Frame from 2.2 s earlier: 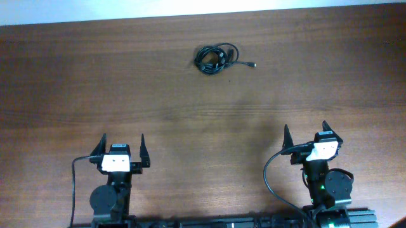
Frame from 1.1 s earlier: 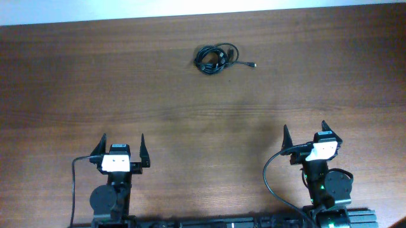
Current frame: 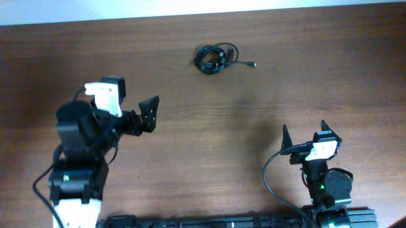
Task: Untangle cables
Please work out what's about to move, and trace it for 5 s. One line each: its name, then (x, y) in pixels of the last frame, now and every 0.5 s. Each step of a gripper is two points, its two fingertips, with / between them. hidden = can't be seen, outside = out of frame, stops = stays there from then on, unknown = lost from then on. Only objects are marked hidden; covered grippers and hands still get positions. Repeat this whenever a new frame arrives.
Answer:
tangled black cables: (217, 59) (217, 59) (217, 59) (217, 59) (217, 59) (201, 81) (204, 104) (204, 105) (203, 106) (198, 105) (202, 106)
robot's left gripper: (123, 96)/(156, 100) (147, 98)/(172, 101) (147, 86)/(176, 83) (158, 86)/(186, 76) (196, 62)/(207, 60) (179, 75)/(180, 75) (168, 88)/(200, 82) (200, 84)/(217, 86) (211, 97)/(221, 97) (177, 80)/(183, 82) (196, 113)/(196, 113)

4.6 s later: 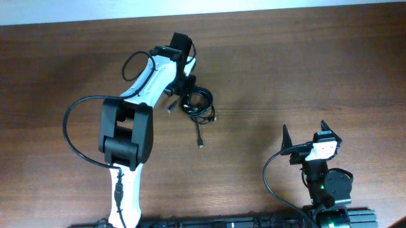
tangled black cables: (197, 105) (203, 106) (209, 108) (207, 105) (190, 98) (186, 94) (195, 98) (204, 105) (214, 110) (218, 106) (221, 106)
robot's left gripper: (183, 91)/(183, 91) (193, 109)/(193, 109) (196, 96)/(199, 96) (185, 97)/(194, 96) (175, 80)/(175, 80) (175, 75)/(175, 75) (180, 79)/(180, 79) (189, 86)/(189, 86) (209, 93)/(209, 93) (205, 90)/(211, 93) (214, 93)/(220, 96)
robot's right gripper: (285, 126)/(319, 122) (285, 126)/(319, 122) (285, 126)/(319, 122) (285, 126)/(319, 122) (285, 126)/(319, 122) (273, 129)/(294, 126) (253, 134)/(265, 129) (224, 110)/(233, 104) (221, 106)/(230, 100) (227, 103)/(227, 103) (229, 104)/(229, 104)

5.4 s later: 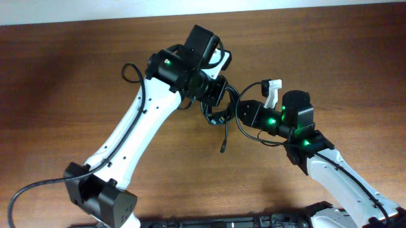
tangled black cables: (221, 108) (223, 111) (196, 99) (208, 111) (212, 118) (211, 123) (211, 123) (212, 124) (199, 112) (193, 104) (193, 105)
robot's left gripper: (213, 92)/(222, 96) (228, 97)/(229, 97) (175, 55)/(175, 55) (219, 87)/(219, 87) (203, 79)/(222, 94) (192, 74)/(210, 89) (197, 78)/(220, 97) (188, 83)/(210, 103) (175, 87)/(175, 87) (185, 92)/(185, 92) (207, 102)/(207, 102)
robot's right gripper: (231, 105)/(231, 105) (233, 109)/(233, 109) (224, 114)/(229, 114) (217, 113)/(226, 103) (222, 116)/(222, 116) (222, 121)/(222, 121) (222, 120)/(223, 120) (220, 122)/(220, 122) (220, 123)/(220, 123) (219, 110)/(229, 104) (231, 111)/(231, 111)

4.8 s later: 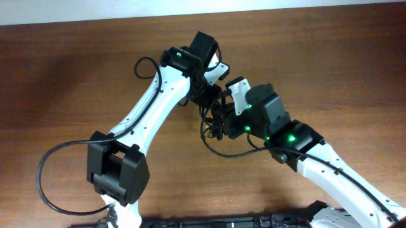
tangled black cables: (216, 118) (159, 85) (195, 91) (203, 96) (199, 97) (206, 109) (219, 116) (231, 115) (227, 115) (223, 117) (222, 116)
robot's left gripper: (210, 101)/(210, 101) (138, 92)/(138, 92) (186, 91)/(186, 91) (190, 109)/(190, 109) (192, 99)/(192, 99) (198, 101)/(198, 101) (203, 93)/(214, 94) (225, 87)/(235, 86) (205, 94)/(222, 101) (166, 82)/(186, 81) (212, 88)/(231, 100)
robot's right gripper: (214, 112)/(224, 107) (238, 115)/(238, 115) (198, 112)/(220, 107) (236, 83)/(259, 86) (224, 97)/(245, 86) (229, 102)/(229, 102) (240, 116)/(240, 116) (252, 113)/(252, 113) (241, 119)/(241, 119) (239, 121)/(239, 121) (237, 121)/(237, 121)

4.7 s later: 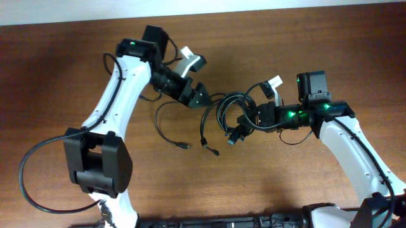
tangled black cables: (221, 118) (222, 115) (223, 111) (219, 110) (206, 106) (191, 102) (202, 104) (201, 106) (198, 109) (196, 106) (198, 104)
robot's left gripper: (194, 95)/(212, 103) (218, 75)/(238, 85) (143, 95)/(160, 78) (204, 95)/(215, 93) (222, 106)/(222, 106) (193, 104)/(194, 103) (206, 104)/(206, 104) (214, 113)/(214, 113) (211, 109)/(211, 109) (200, 100)/(200, 100) (204, 98)/(204, 98)
robot's right gripper: (239, 121)/(239, 121) (227, 128)/(227, 128) (233, 124)/(233, 124) (228, 117)/(229, 117) (226, 117)/(229, 119) (196, 127)/(216, 118) (199, 148)/(222, 123) (212, 111)/(214, 110) (200, 126)/(221, 110) (197, 123)/(201, 119) (215, 111)/(219, 108)

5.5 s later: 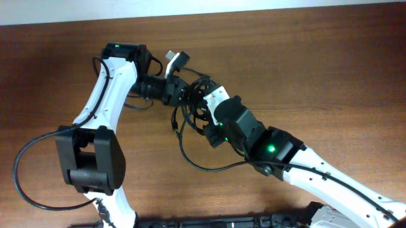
tangled black cables: (198, 104) (202, 100) (204, 101) (207, 101) (194, 95) (202, 103) (226, 117) (230, 114) (237, 109) (244, 107) (226, 109)
robot's left gripper: (205, 99)/(205, 99) (207, 96)/(207, 96) (207, 96)/(207, 96) (211, 99)/(211, 99) (165, 78)/(165, 78) (166, 80)/(166, 80) (219, 96)/(219, 96) (208, 77)/(208, 77) (214, 64)/(214, 64) (130, 87)/(131, 86) (188, 85)/(198, 80)
robot's right gripper: (206, 113)/(206, 113) (221, 121)/(244, 110) (214, 92)/(237, 86) (217, 114)/(233, 111) (274, 121)/(291, 129) (294, 121)/(317, 133) (233, 113)/(244, 101) (232, 116)/(246, 106) (185, 106)/(200, 98) (240, 91)/(240, 91) (218, 81)/(218, 81)

